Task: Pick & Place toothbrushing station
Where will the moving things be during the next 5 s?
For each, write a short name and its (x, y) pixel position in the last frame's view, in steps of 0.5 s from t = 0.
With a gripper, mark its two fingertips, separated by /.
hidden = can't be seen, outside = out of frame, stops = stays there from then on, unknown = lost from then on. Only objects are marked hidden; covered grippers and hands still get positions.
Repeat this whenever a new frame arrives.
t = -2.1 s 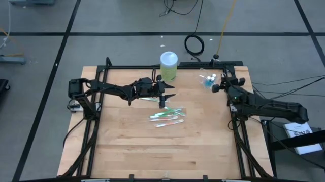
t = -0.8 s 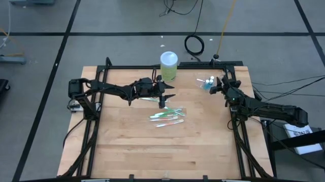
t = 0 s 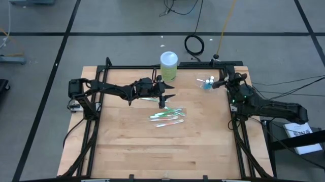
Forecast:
wrapped pink toothbrush: (164, 119) (164, 119) (164, 119) (164, 119) (164, 119) (164, 119) (164, 119) (165, 121) (167, 115) (168, 104) (167, 94)
wrapped orange toothbrush: (170, 123) (170, 123) (170, 123) (170, 123) (170, 123) (170, 123) (170, 123) (168, 129) (167, 133) stops
robot's left gripper: (174, 88)/(175, 95) (174, 88)/(175, 95) (174, 88)/(175, 95) (174, 88)/(175, 95) (172, 90)/(173, 97) (159, 111)/(158, 117) (155, 117)/(154, 123) (155, 120)/(155, 122) (155, 115)/(154, 115) (161, 103)/(161, 104) (166, 96)/(166, 96)
robot's right gripper: (220, 69)/(226, 68) (216, 91)/(219, 89) (222, 91)/(225, 90) (226, 83)/(228, 83) (211, 81)/(212, 80) (197, 86)/(197, 85) (195, 89)/(196, 88) (195, 89)/(195, 88) (195, 89)/(195, 88) (197, 89)/(197, 88) (180, 94)/(181, 89)

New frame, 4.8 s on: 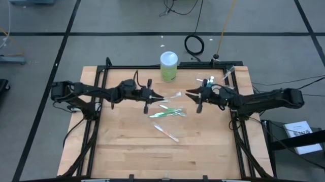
wrapped pink toothbrush: (167, 97) (168, 90) (168, 91) (168, 91) (169, 92) (169, 92) (169, 91) (176, 89) (203, 80) (219, 78) (218, 81)
robot's left gripper: (165, 98)/(164, 99) (165, 92)/(165, 92) (167, 92)/(167, 92) (168, 94)/(168, 94) (168, 94)/(168, 95) (168, 94)/(168, 95) (168, 93)/(168, 94) (169, 91)/(169, 98) (167, 88)/(169, 98) (167, 87)/(168, 96) (166, 87)/(167, 95)
robot's right gripper: (186, 93)/(187, 91) (177, 95)/(178, 88) (174, 93)/(175, 87) (175, 88)/(175, 86) (175, 89)/(175, 87) (174, 90)/(175, 85) (174, 88)/(175, 88) (177, 82)/(177, 82) (205, 74)/(206, 74) (221, 74)/(221, 74) (219, 80)/(219, 80)

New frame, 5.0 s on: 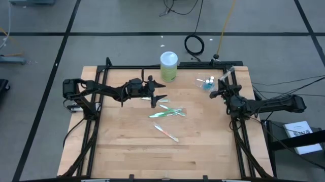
robot's left gripper: (166, 87)/(167, 95) (166, 87)/(167, 95) (166, 87)/(167, 95) (166, 87)/(167, 96) (166, 87)/(167, 96) (166, 87)/(167, 96) (166, 87)/(167, 96) (166, 87)/(167, 96) (166, 87)/(167, 96) (163, 111)/(160, 120) (159, 125)/(155, 133)
robot's right gripper: (219, 80)/(219, 80) (218, 82)/(219, 82) (216, 83)/(221, 82) (218, 77)/(224, 75) (220, 72)/(222, 72) (219, 74)/(219, 74) (219, 75)/(219, 75) (227, 73)/(227, 73) (220, 70)/(220, 69) (207, 76)/(207, 75) (207, 76)/(207, 75)

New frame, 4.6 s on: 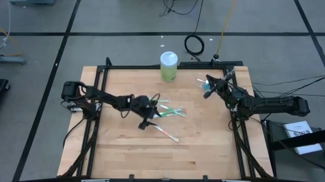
wrapped orange toothbrush: (166, 133) (167, 132) (168, 132) (169, 125) (170, 107) (172, 93) (177, 93) (180, 92) (191, 87) (202, 82) (212, 79)
robot's left gripper: (161, 117)/(158, 125) (159, 126)/(155, 134) (160, 127)/(157, 132) (159, 125)/(158, 126) (162, 105)/(162, 106) (170, 95)/(169, 96) (173, 94)/(173, 95) (173, 94)/(173, 95) (174, 93)/(174, 94) (173, 92)/(172, 99) (169, 87)/(169, 95)
robot's right gripper: (207, 76)/(207, 75) (207, 76)/(207, 75) (206, 76)/(206, 76) (206, 76)/(206, 76) (203, 78)/(204, 78) (190, 89)/(191, 86) (180, 94)/(181, 88) (181, 95)/(181, 90) (181, 92)/(181, 91) (191, 81)/(191, 81) (214, 73)/(214, 73)

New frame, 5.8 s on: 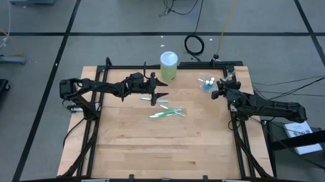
robot's left gripper: (168, 85)/(168, 93) (168, 86)/(168, 94) (168, 86)/(168, 94) (168, 86)/(168, 94) (168, 86)/(168, 94) (167, 87)/(168, 95) (157, 94)/(158, 101) (155, 93)/(156, 100) (154, 97)/(155, 104) (149, 104)/(150, 110) (146, 106)/(148, 112)
robot's right gripper: (218, 82)/(218, 82) (216, 84)/(216, 84) (214, 83)/(217, 82) (217, 77)/(223, 74) (208, 83)/(212, 80) (213, 78)/(217, 76) (205, 80)/(207, 76) (202, 81)/(205, 77) stops

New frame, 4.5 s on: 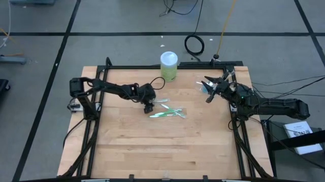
wrapped green toothbrush: (155, 101) (154, 104) (154, 104) (154, 104) (154, 105) (154, 103) (165, 94) (170, 91) (171, 91) stops
robot's left gripper: (149, 104)/(150, 110) (146, 106)/(148, 112) (149, 100)/(151, 106) (146, 104)/(149, 110) (147, 108)/(148, 110) (148, 104)/(148, 105) (163, 94)/(163, 95) (171, 92)/(171, 93) (171, 92)/(171, 93) stops
robot's right gripper: (202, 81)/(205, 77) (202, 81)/(205, 77) (202, 81)/(204, 77) (202, 80)/(205, 76) (202, 80)/(205, 76) (202, 80)/(205, 76) (200, 80)/(203, 77) (188, 86)/(191, 80) (177, 92)/(178, 86) (177, 90)/(178, 86) (178, 89)/(178, 87)

